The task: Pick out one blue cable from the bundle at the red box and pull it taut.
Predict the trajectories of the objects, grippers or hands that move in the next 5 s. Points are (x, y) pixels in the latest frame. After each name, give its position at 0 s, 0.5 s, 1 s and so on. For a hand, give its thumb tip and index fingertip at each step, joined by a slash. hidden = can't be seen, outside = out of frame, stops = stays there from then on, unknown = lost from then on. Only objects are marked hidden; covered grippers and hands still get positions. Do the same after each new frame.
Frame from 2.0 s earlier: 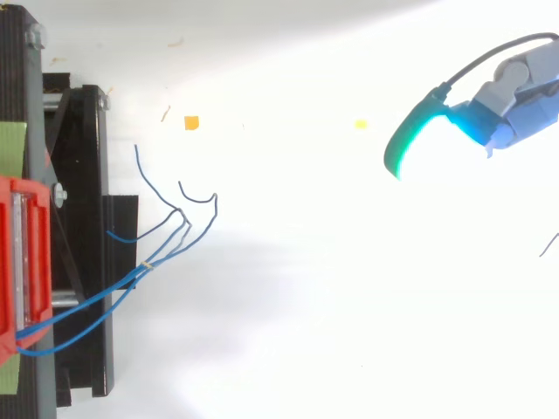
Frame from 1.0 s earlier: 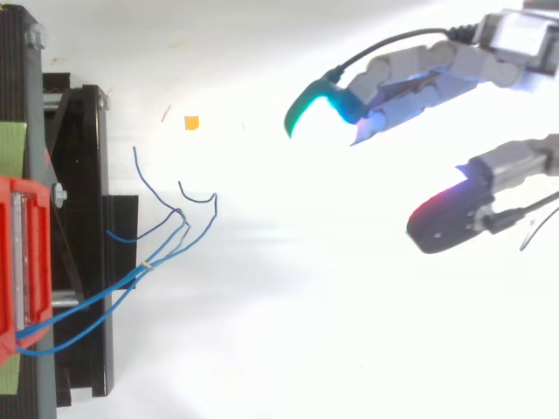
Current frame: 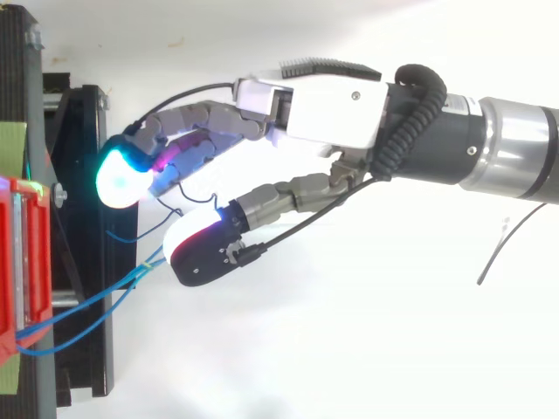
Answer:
blue cable bundle: (140, 269) (140, 269) (140, 270) (142, 272) (142, 272) (144, 274) (149, 280) (154, 285) (159, 290) (165, 292) (172, 292)
robot hand with glowing fingertips: (169, 266)/(114, 204) (169, 312)/(99, 254) (173, 339)/(97, 282) (175, 341)/(104, 286) (175, 337)/(112, 287) (170, 332)/(120, 289) (162, 329)/(128, 300) (161, 324)/(135, 306) (160, 320)/(141, 312) (168, 317)/(153, 313) (182, 315)/(168, 310)

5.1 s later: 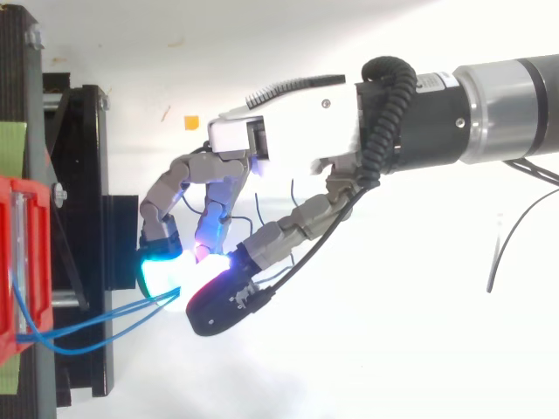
blue cable bundle: (173, 292) (171, 299) (170, 304) (175, 304) (180, 303) (182, 301) (179, 298) (180, 296) (181, 289) (181, 288) (180, 293)
robot hand with glowing fingertips: (184, 314)/(171, 309) (196, 328)/(177, 312) (205, 339)/(181, 315) (203, 338)/(181, 316) (212, 340)/(185, 313) (213, 337)/(190, 308) (196, 327)/(181, 311) (192, 328)/(178, 312) (183, 322)/(179, 306) (184, 322)/(180, 305) (191, 330)/(182, 309)

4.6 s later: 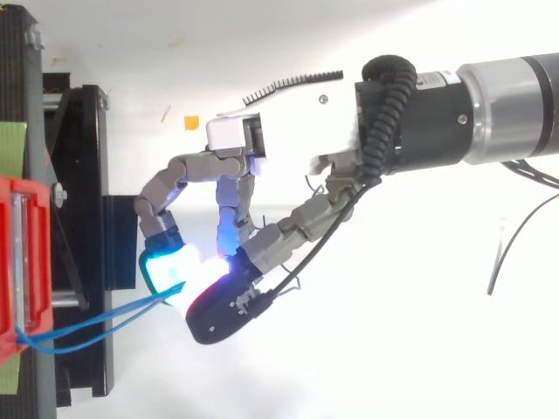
blue cable bundle: (181, 288) (180, 294) (179, 299) (179, 292) (178, 284) (179, 288) (179, 290) (180, 296) (182, 306) stops
robot hand with glowing fingertips: (184, 323)/(180, 306) (192, 332)/(182, 310) (200, 341)/(184, 314) (189, 332)/(179, 314) (177, 323)/(173, 314) (178, 325)/(173, 315) (170, 319)/(170, 316) (173, 324)/(169, 318) (183, 337)/(169, 322) (183, 337)/(169, 323) (168, 323)/(168, 322)

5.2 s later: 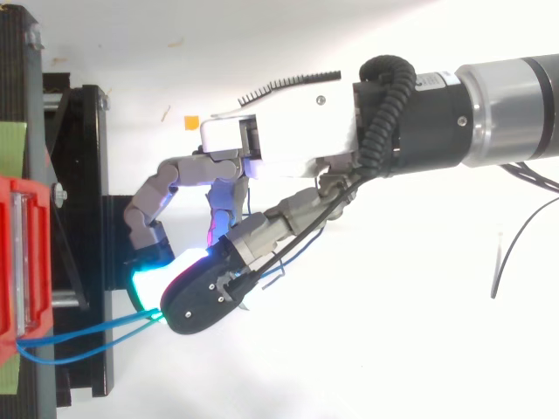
blue cable bundle: (183, 306) (182, 305) (181, 304) (180, 302) (180, 298) (180, 293) (180, 295) (179, 299) (180, 306) (183, 311) (183, 312)
robot hand with glowing fingertips: (161, 315)/(168, 321) (166, 322)/(167, 320) (175, 332)/(168, 322) (183, 341)/(169, 323) (180, 340)/(170, 323) (177, 337)/(171, 320) (169, 329)/(170, 318) (165, 326)/(168, 318) (177, 337)/(164, 322) (187, 344)/(162, 324) (180, 337)/(159, 324)

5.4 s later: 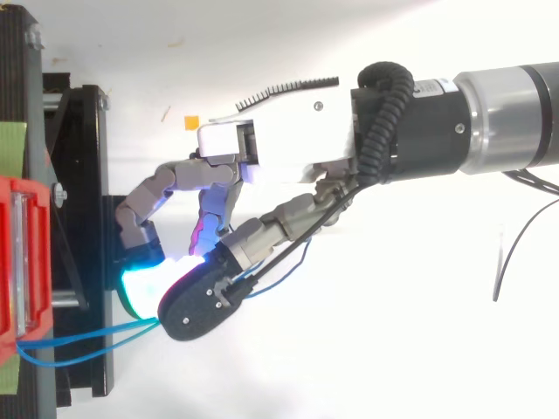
robot hand with glowing fingertips: (158, 320)/(154, 322) (171, 341)/(152, 323) (187, 352)/(169, 327) (187, 353)/(172, 327) (187, 355)/(175, 326) (187, 356)/(176, 326) (189, 357)/(176, 326) (196, 361)/(176, 331) (181, 352)/(175, 331) (171, 345)/(174, 331) (172, 346)/(172, 329)

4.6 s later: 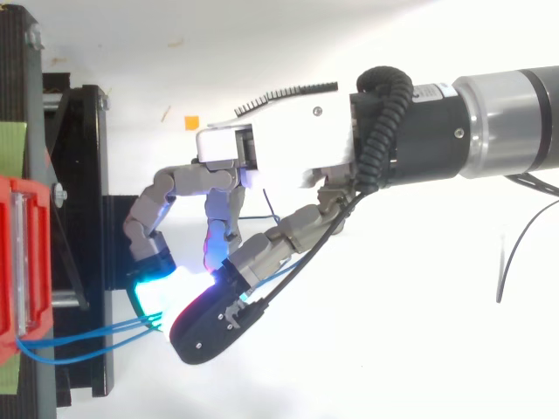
blue cable bundle: (183, 310) (183, 309) (183, 309) (182, 308) (181, 306) (180, 305) (179, 305) (179, 305) (179, 301) stops
robot hand with glowing fingertips: (169, 344)/(174, 331) (172, 347)/(171, 329) (170, 346)/(171, 329) (170, 347)/(172, 331) (170, 348)/(173, 332) (179, 354)/(173, 334) (194, 363)/(174, 334) (170, 348)/(173, 333) (162, 340)/(171, 331) stops

